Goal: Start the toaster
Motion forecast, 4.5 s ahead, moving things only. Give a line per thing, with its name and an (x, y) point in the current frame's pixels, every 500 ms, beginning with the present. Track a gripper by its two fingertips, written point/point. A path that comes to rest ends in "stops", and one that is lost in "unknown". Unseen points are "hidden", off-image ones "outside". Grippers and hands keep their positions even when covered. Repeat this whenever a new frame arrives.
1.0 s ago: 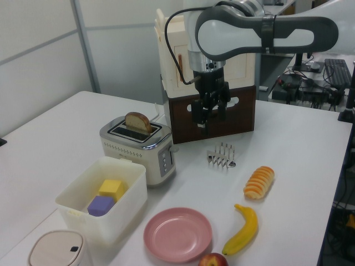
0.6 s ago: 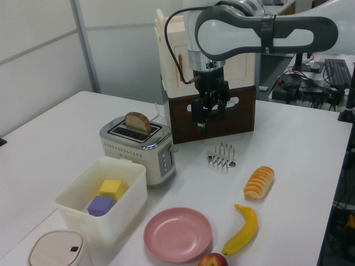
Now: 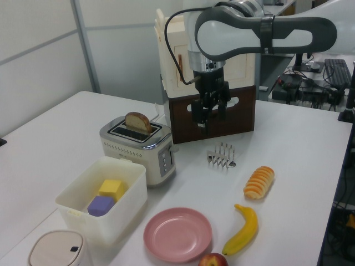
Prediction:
slice of bread: (139, 125) (139, 125) (139, 125) (139, 125) (139, 125) (139, 125) (140, 130) (140, 132) (137, 126) (137, 126)
toaster lever: (174, 149) (174, 149) (174, 149) (174, 149) (174, 149) (174, 149) (175, 156) (175, 158) (174, 149) (174, 149)
gripper: (222, 119)/(205, 133) (222, 120)/(206, 134) (221, 121)/(206, 135) (220, 123)/(208, 136) (197, 127)/(197, 127) (180, 139)/(180, 139) (173, 156)/(173, 156) (174, 162)/(174, 162) (187, 138)/(186, 140) (214, 119)/(202, 134)

